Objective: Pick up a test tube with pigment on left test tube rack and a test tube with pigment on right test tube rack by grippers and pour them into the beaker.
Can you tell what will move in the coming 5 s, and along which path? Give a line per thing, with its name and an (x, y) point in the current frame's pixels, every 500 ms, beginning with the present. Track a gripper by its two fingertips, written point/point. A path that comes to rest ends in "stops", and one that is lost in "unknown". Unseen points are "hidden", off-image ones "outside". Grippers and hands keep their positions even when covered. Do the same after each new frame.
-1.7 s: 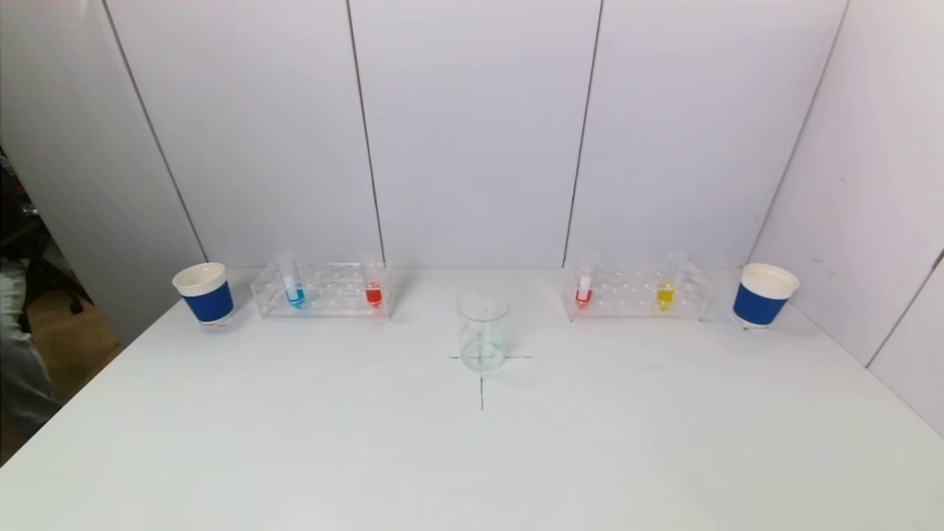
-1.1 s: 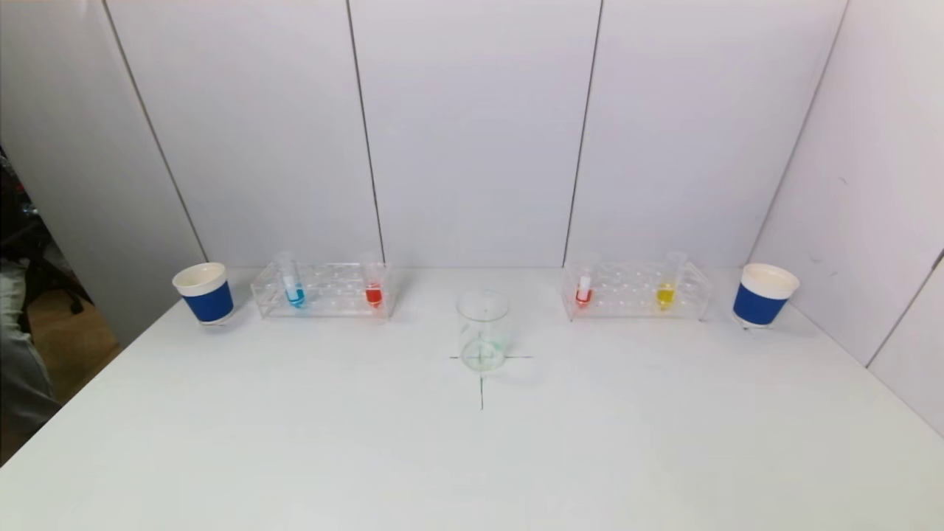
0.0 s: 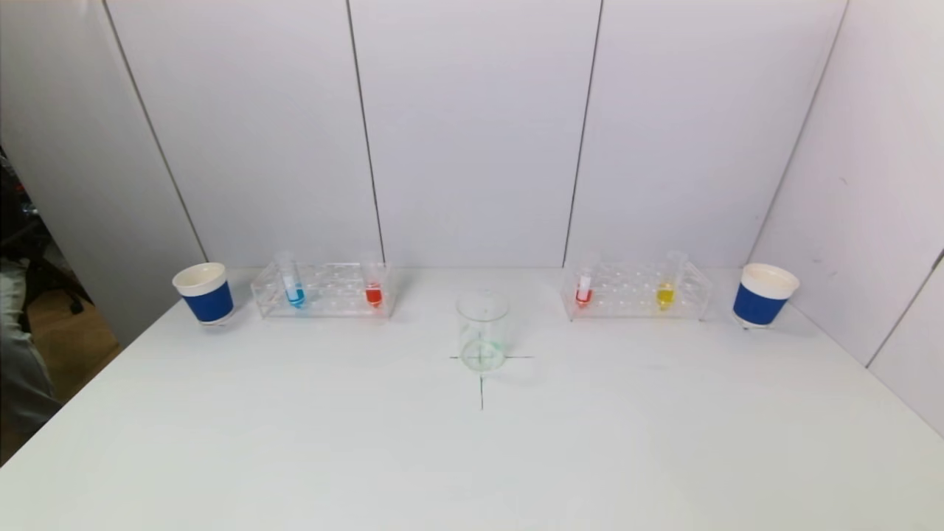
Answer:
robot's left gripper: outside outside outside (65, 191)/(168, 199) (166, 219)/(242, 222) (209, 246)/(272, 248) (238, 260)/(294, 263) (249, 261)/(302, 263) stops

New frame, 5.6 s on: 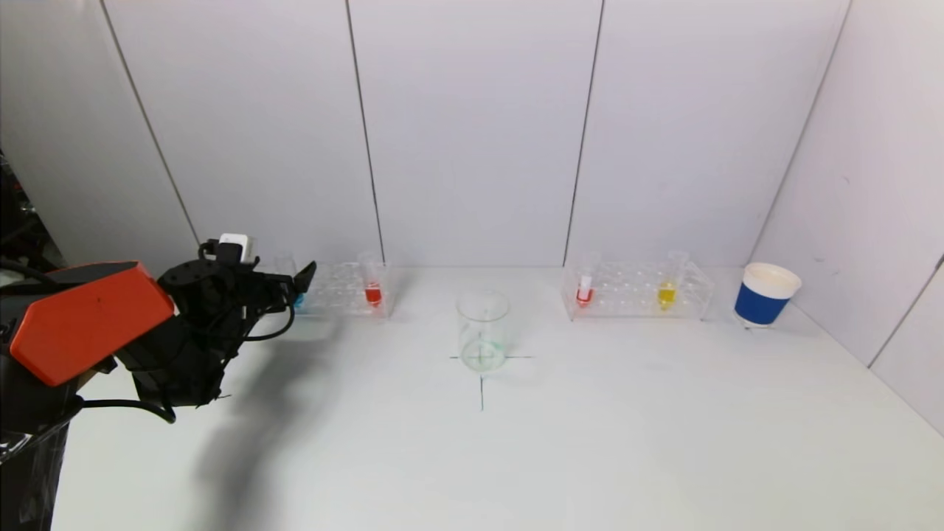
test tube with blue pigment: (292, 282) (292, 282) (292, 281) (291, 278) (291, 275) (282, 255) (271, 210) (296, 147) (352, 128) (420, 159) (443, 180)
robot's left gripper: (255, 256)/(307, 258) (257, 256)/(305, 258) (275, 257)/(288, 258) (275, 257)/(287, 257) (274, 254)/(286, 254) (267, 231)/(279, 231) (252, 181)/(265, 182) (279, 111)/(293, 112) (343, 92)/(356, 96) (418, 124)/(429, 130) (443, 158)/(452, 166)

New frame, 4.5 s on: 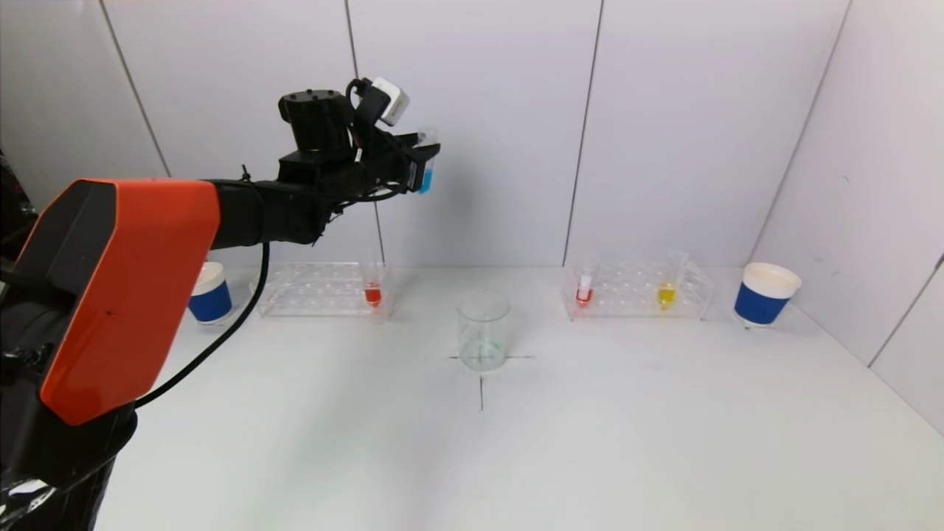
test tube with blue pigment: (425, 161) (444, 181) (459, 198) (465, 208) (467, 215) (465, 223) (463, 231) (461, 237) (460, 246) (459, 256) (457, 261)
robot's left gripper: (421, 127)/(431, 133) (445, 158)/(453, 167) (468, 177)/(475, 189) (479, 190)/(484, 203) (481, 196)/(485, 210) (481, 203)/(484, 218) (480, 212)/(483, 227) (480, 220)/(482, 235) (478, 238)/(479, 252) (475, 244)/(475, 258) (475, 248)/(474, 262)

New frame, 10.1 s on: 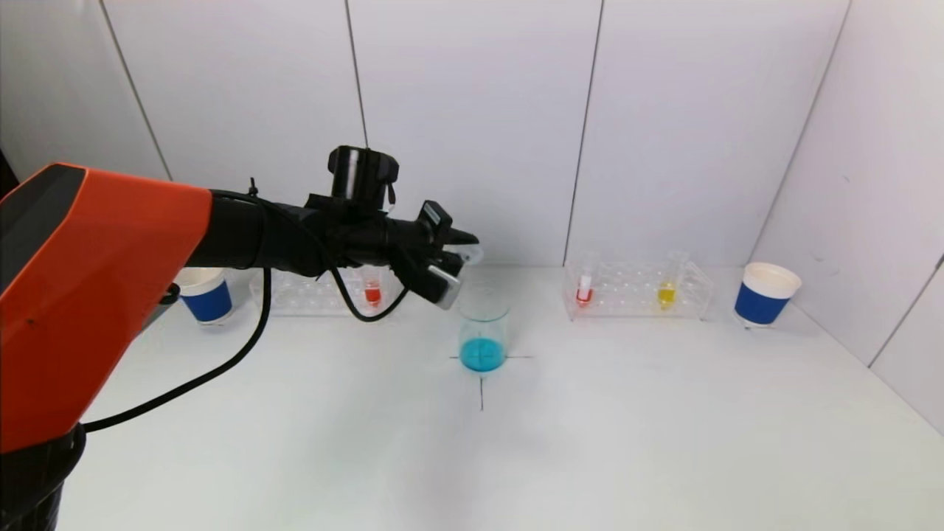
test tube with blue pigment: (459, 245) (434, 199) (369, 137) (298, 74) (205, 53) (119, 53) (86, 115) (91, 157) (127, 181) (161, 207) (182, 229)
robot's left gripper: (474, 235)/(468, 247) (457, 186)/(456, 202) (412, 133)/(417, 150) (317, 46)/(333, 59) outside/(222, 1) outside (46, 62)/(73, 62) (52, 115)/(75, 112) (89, 149)/(109, 146) (126, 178)/(144, 175) (146, 203)/(162, 200)

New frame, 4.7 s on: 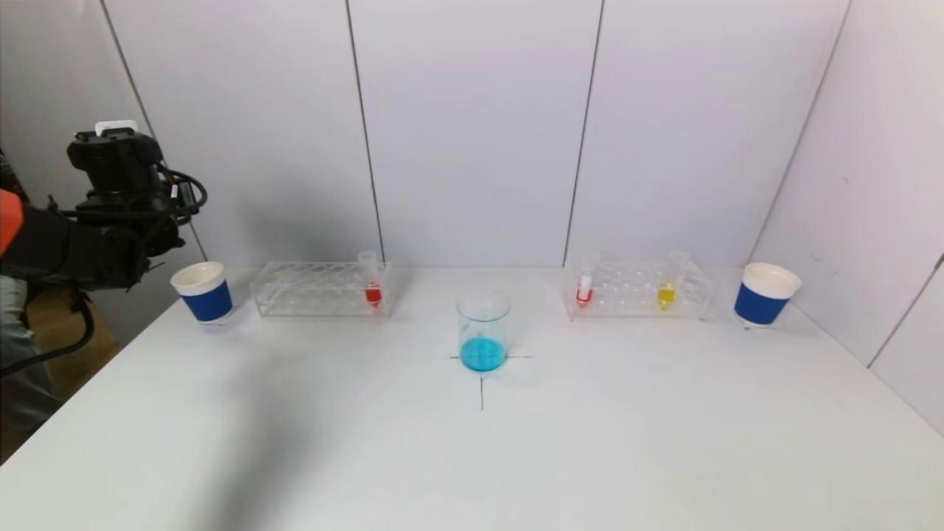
test tube with blue pigment: (173, 215) (187, 236) (201, 257) (205, 268) (207, 274) (208, 280) stops
robot's left gripper: (134, 184)/(151, 181) (151, 209)/(166, 206) (164, 226)/(179, 223) (170, 236)/(185, 233) (173, 242)/(187, 239) (173, 243)/(187, 240) (166, 243)/(192, 238) (145, 246)/(209, 232) (132, 214)/(204, 204) (74, 163)/(167, 159) outside/(53, 196)

